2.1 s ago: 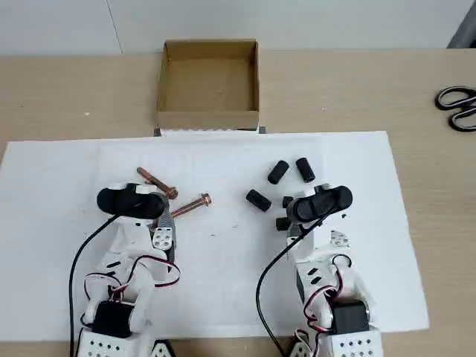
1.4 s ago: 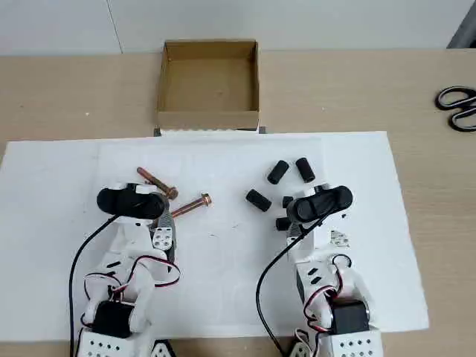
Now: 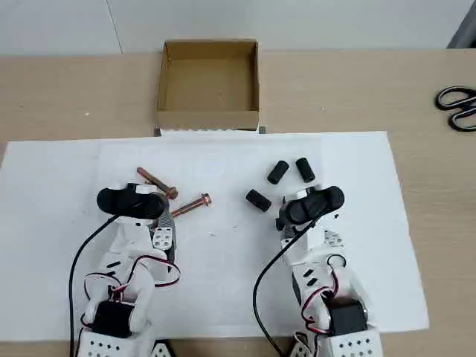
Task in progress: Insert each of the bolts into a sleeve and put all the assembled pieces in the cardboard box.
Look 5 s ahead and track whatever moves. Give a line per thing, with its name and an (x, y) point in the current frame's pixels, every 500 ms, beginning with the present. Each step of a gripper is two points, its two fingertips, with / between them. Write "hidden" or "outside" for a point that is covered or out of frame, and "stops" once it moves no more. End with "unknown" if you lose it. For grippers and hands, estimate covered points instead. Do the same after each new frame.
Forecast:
black sleeve: (258, 200) (258, 200) (258, 200) (258, 200) (258, 200) (258, 200) (258, 200) (258, 200) (258, 200) (270, 199) (291, 198)
left gripper: (164, 196)/(158, 196) (164, 196)/(158, 196) (164, 196)/(158, 196) (160, 195)/(154, 194) (152, 194)/(146, 193) (139, 194)/(133, 194) (106, 193)/(100, 193) (106, 192)/(100, 192) (106, 191)/(100, 191) (116, 192)/(109, 190) (131, 195)/(123, 188)
right gripper: (284, 205)/(290, 202) (283, 206)/(289, 203) (283, 206)/(289, 203) (289, 205)/(295, 202) (309, 195)/(316, 193) (313, 187)/(323, 181) (277, 202)/(291, 185) (265, 203)/(280, 186) (253, 203)/(269, 187) (261, 202)/(276, 188) (283, 201)/(294, 188)

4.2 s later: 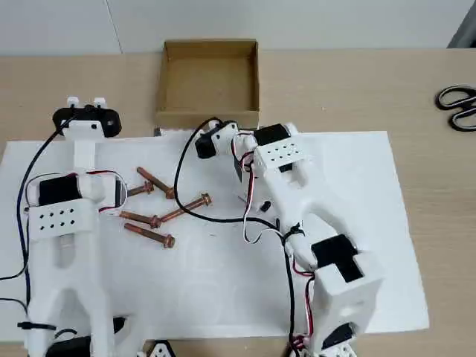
black sleeve: (258, 200) (279, 199) (299, 197) (320, 202) (335, 222) (336, 229) (336, 229) (336, 228) hidden hidden hidden
left gripper: (106, 191)/(100, 191) (122, 193)/(115, 189) (137, 195)/(129, 187) (155, 198)/(146, 184) (183, 204)/(171, 186) (198, 210)/(186, 193) (196, 210)/(187, 198) (192, 198)/(187, 190) (190, 168)/(183, 161) (190, 154)/(181, 152) (190, 140)/(180, 143)
right gripper: (248, 203)/(265, 187) (270, 202)/(283, 188) (292, 200)/(301, 188) (315, 205)/(321, 194) (331, 226)/(337, 214) (332, 233)/(338, 222) (332, 232)/(338, 221) (322, 225)/(330, 216) (299, 209)/(311, 202) (277, 211)/(290, 204) (256, 214)/(270, 205)

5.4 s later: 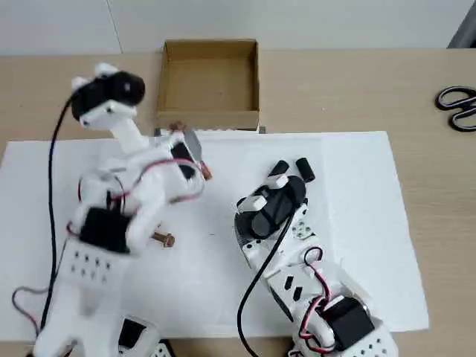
copper bolt: (192, 150) (204, 161) (216, 171) (224, 178) (229, 185) (237, 201) (241, 209) (243, 214) (252, 213) (274, 195) hidden
black sleeve: (246, 210) (243, 213) (239, 216) (238, 217) (239, 218) (240, 217) (241, 216) (242, 215) (250, 210) (272, 192) hidden
left gripper: (190, 129)/(178, 135) (204, 142)/(192, 147) (219, 155)/(206, 159) (228, 162)/(215, 167) (233, 170)/(219, 173) (241, 190)/(226, 191) (242, 201)/(227, 199) (242, 210)/(220, 194) (222, 183)/(199, 174) (157, 184)/(145, 183) (143, 194)/(135, 193)
right gripper: (239, 216)/(254, 206) (235, 218)/(250, 208) (232, 221)/(247, 211) (230, 223)/(245, 212) (232, 223)/(247, 212) (233, 222)/(248, 212) (234, 221)/(249, 211) (235, 220)/(250, 210) (242, 215)/(257, 205) (263, 197)/(280, 189) (259, 143)/(274, 136)

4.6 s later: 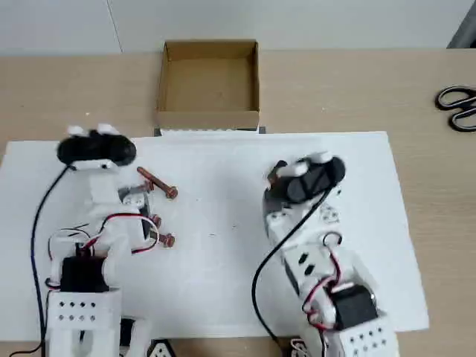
copper bolt: (279, 190) hidden hidden (239, 77) hidden (249, 91) stops
black sleeve: (277, 188) hidden (253, 70) (238, 73) hidden (249, 86) stops
black sleeve: (278, 172) hidden (278, 172) (278, 172) (278, 172) (278, 172) (278, 172) (278, 172) (277, 172) (272, 168) (265, 163)
left gripper: (142, 187)/(132, 187) (143, 196)/(136, 195) stops
right gripper: (268, 193)/(285, 185) (257, 130)/(271, 124) (245, 74)/(259, 68) (232, 77)/(245, 72) (236, 89)/(257, 86) (246, 118)/(269, 123) (249, 143)/(279, 154) (258, 152)/(286, 165) (264, 159)/(290, 173) (263, 160)/(282, 171) (258, 157)/(272, 166)

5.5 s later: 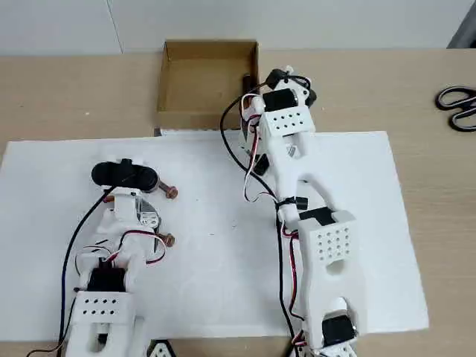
copper bolt: (129, 193) (129, 193) (129, 193) (129, 193) (129, 193) (129, 193) (129, 193) (130, 191) (134, 171) (158, 149) (192, 151)
black sleeve: (263, 164) (269, 164) (280, 162) (292, 159) (324, 187) (348, 216) (348, 221) (347, 221) hidden (315, 220) (296, 224)
left gripper: (144, 199)/(137, 198) (143, 194)/(135, 193) (141, 185)/(132, 183) (139, 175)/(129, 174) (130, 180)/(118, 171) (125, 194)/(117, 176) (130, 200)/(124, 181) (133, 197)/(129, 184) (139, 174)/(135, 165) (167, 145)/(159, 140) (202, 140)/(187, 141)
right gripper: (257, 158)/(271, 167) (263, 158)/(277, 167) (274, 155)/(288, 164) (285, 152)/(299, 162) (317, 180)/(332, 190) (342, 209)/(356, 219) (342, 213)/(356, 224) (341, 213)/(356, 224) (333, 208)/(348, 214) (315, 215)/(333, 215) (286, 230)/(305, 222)

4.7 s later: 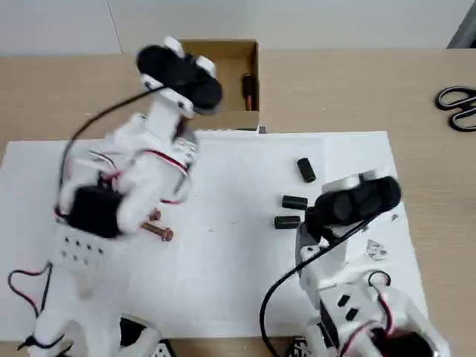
copper bolt: (178, 141) (204, 160) (200, 183) (204, 193) (206, 196) (208, 200) (216, 211) (228, 225) (233, 231) (257, 213) hidden
black sleeve: (315, 220) (280, 227) (246, 223) (238, 221) (232, 221) (230, 223) (229, 223) (228, 222) (232, 225) (255, 208) (257, 161)
left gripper: (190, 130)/(176, 129) (213, 150)/(196, 150) (205, 172)/(188, 178) (210, 181)/(192, 186) (211, 184)/(194, 190) (213, 188)/(196, 193) (222, 202)/(203, 202) (235, 221)/(211, 215) (233, 224)/(190, 207) (190, 205)/(184, 202) (172, 202)/(166, 200)
right gripper: (304, 225)/(324, 221) (269, 234)/(289, 224) (237, 230)/(256, 219) (229, 228)/(247, 216) (223, 228)/(241, 215) (221, 229)/(239, 215) (221, 230)/(239, 215) (222, 231)/(239, 215) (225, 231)/(239, 214) (245, 213)/(263, 202) (248, 167)/(265, 157)

